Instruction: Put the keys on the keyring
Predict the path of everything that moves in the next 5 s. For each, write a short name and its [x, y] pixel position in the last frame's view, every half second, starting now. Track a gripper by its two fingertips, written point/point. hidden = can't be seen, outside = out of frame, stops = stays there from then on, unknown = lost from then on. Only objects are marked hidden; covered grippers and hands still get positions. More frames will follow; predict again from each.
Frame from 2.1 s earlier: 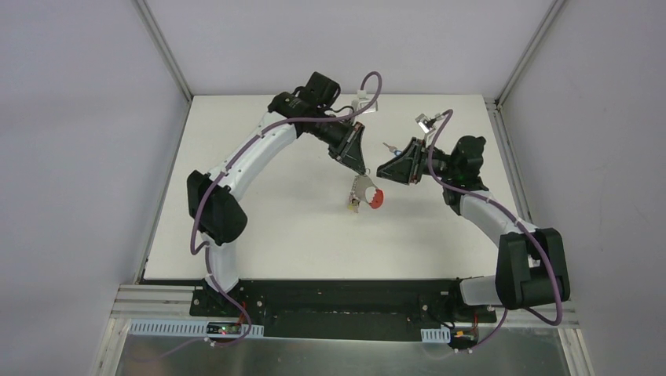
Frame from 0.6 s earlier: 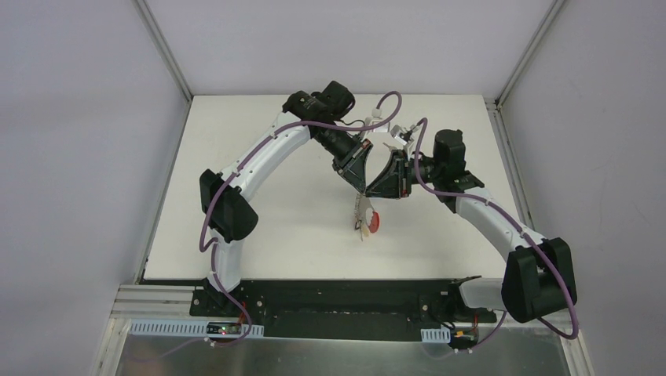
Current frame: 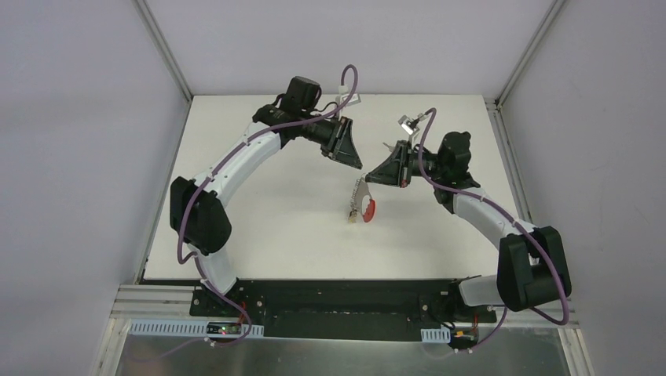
metal keyring holder with red grip and attached keys: [363, 201] [369, 190] [373, 185] [372, 186] [375, 185] [375, 187] [373, 193] [364, 202] stops
robot's left gripper: [361, 164]/[363, 165] [370, 162]/[372, 161] [372, 156]/[374, 155] [374, 155]/[375, 155] [376, 158]/[377, 158] [378, 159]/[378, 159] [375, 167]/[375, 167] [363, 177]/[363, 177] [365, 181]/[365, 181] stops
robot's right gripper: [366, 178]/[366, 178] [373, 166]/[373, 166] [376, 161]/[376, 161] [377, 160]/[377, 160] [378, 160]/[378, 160] [379, 160]/[379, 160] [380, 165]/[380, 164] [382, 170]/[382, 166] [375, 177]/[375, 172] [370, 184]/[369, 179] [367, 186]/[366, 184]

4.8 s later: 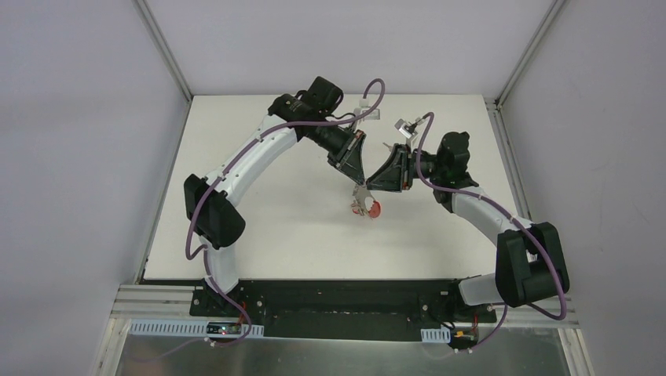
metal keyring holder with red grip and attached keys: [366, 203] [367, 212] [362, 211] [363, 207] [366, 203] [366, 198] [368, 196] [370, 197] [363, 197] [357, 200] [351, 202]
robot's left gripper: [366, 181]/[366, 181] [364, 186]/[364, 186] [365, 187]/[365, 187] [364, 184]/[365, 185] [366, 171]/[368, 172] [371, 170]/[372, 171] [373, 168]/[373, 168] [371, 170]/[371, 170] [365, 175]/[365, 175] [357, 178]/[357, 178] [347, 179]/[347, 179]
robot's right gripper: [367, 186]/[366, 183] [366, 188]/[365, 185] [363, 191]/[362, 189] [363, 189]/[363, 189] [366, 178]/[366, 178] [369, 171]/[369, 171] [371, 169]/[371, 169] [372, 170]/[372, 170] [373, 171]/[373, 171] [378, 163]/[380, 162] [387, 144]/[398, 141]

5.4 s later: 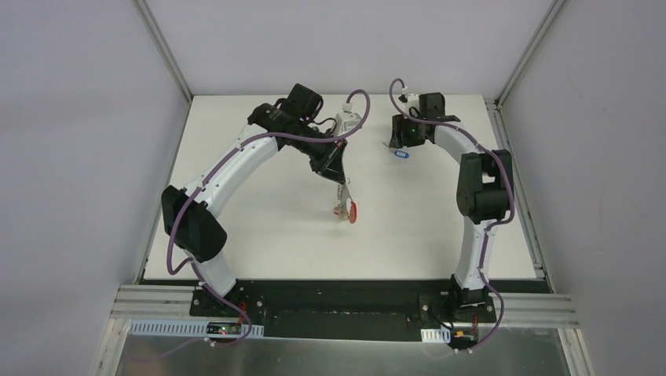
key with blue tag: [395, 151] [395, 151] [395, 152] [396, 154] [394, 159] [391, 165] [388, 169] [384, 171] [366, 191] [360, 189] [359, 188]
robot's right gripper: [391, 145]/[402, 143] [393, 148]/[400, 147] [394, 150]/[398, 149] [396, 149]/[397, 149] [395, 154]/[395, 154] [394, 154]/[394, 154] [390, 160]/[390, 160] [385, 161]/[385, 161] [364, 182]/[364, 182] [360, 181]/[360, 181] [359, 179]/[359, 179]

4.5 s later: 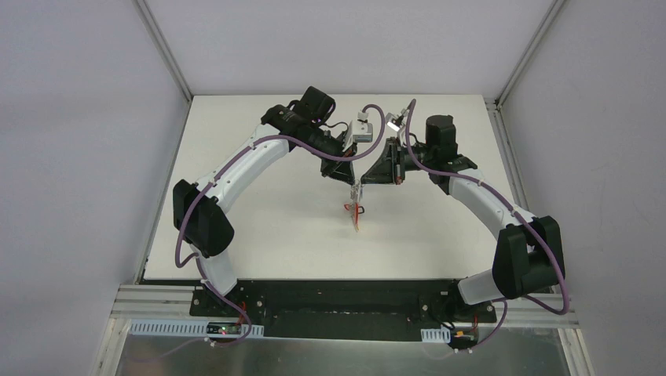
robot's left gripper: [356, 182]/[356, 182] [356, 182]/[356, 182] [355, 181]/[355, 181] [355, 181]/[355, 181] [356, 182]/[356, 182] [363, 179]/[363, 179] [370, 178]/[370, 178] [369, 175]/[369, 175] [364, 173]/[365, 177] [362, 168]/[363, 178] [366, 173]/[366, 178]

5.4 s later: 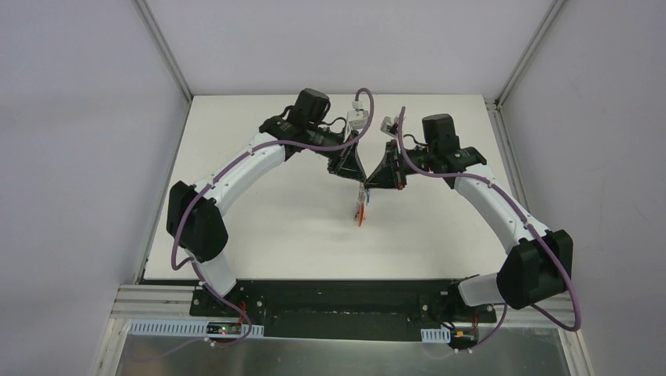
metal keyring holder with red grip and attached keys: [361, 205] [364, 201] [366, 202] [362, 226] stops
key with blue tag: [367, 195] [373, 197] [379, 206] [372, 247] [371, 248] hidden hidden hidden hidden [375, 247] [378, 246]
robot's left gripper: [368, 178]/[368, 178] [373, 169]/[373, 169] [381, 152]/[381, 152] [369, 157]/[369, 157] [361, 212]/[362, 217] [373, 238]/[375, 248] [375, 245]/[379, 255] [374, 249]/[378, 256] [377, 249]/[379, 252] stops
robot's right gripper: [364, 185]/[364, 185] [370, 179]/[371, 177] [374, 177]/[374, 174] [381, 180]/[382, 176] [410, 190]/[415, 185] [428, 196]/[434, 193] [434, 202]/[440, 200] stops

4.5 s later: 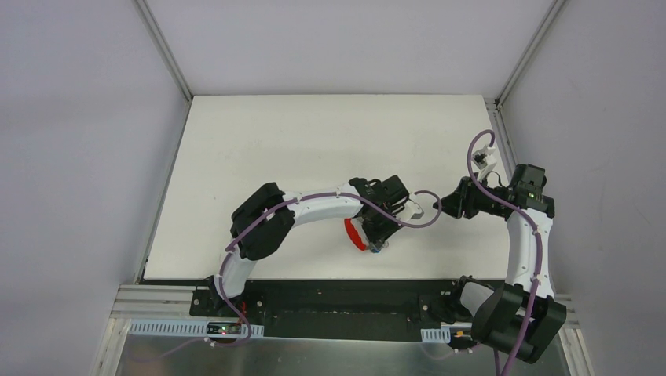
metal keyring holder with red grip and attached keys: [364, 228] [365, 228] [370, 223] [370, 228] [370, 210] [362, 202] [370, 211] [367, 207] [366, 207] [365, 196] [364, 185]
key with blue tag: [376, 247] [378, 246] hidden [366, 210] [368, 205] [364, 197] [370, 197] [369, 197] [366, 191] [365, 184] [364, 177]
robot's left gripper: [380, 249]/[380, 249] [379, 247]/[379, 247] [378, 229]/[378, 229] [372, 201]/[372, 201] [374, 195]/[374, 195] [369, 185]/[369, 185] [373, 184]/[373, 184] [372, 183]/[372, 183] [371, 175]/[372, 176] [364, 161]/[367, 167] [366, 157]/[369, 162]
robot's right gripper: [434, 204]/[440, 201] [431, 205]/[436, 202] [429, 202]/[432, 197] [414, 204]/[414, 197] [407, 184]/[406, 178] [389, 172]/[391, 164] [374, 187]/[373, 179] [373, 186]/[373, 186] [370, 180]/[370, 180] [370, 175]/[370, 175] [371, 165]/[371, 165]

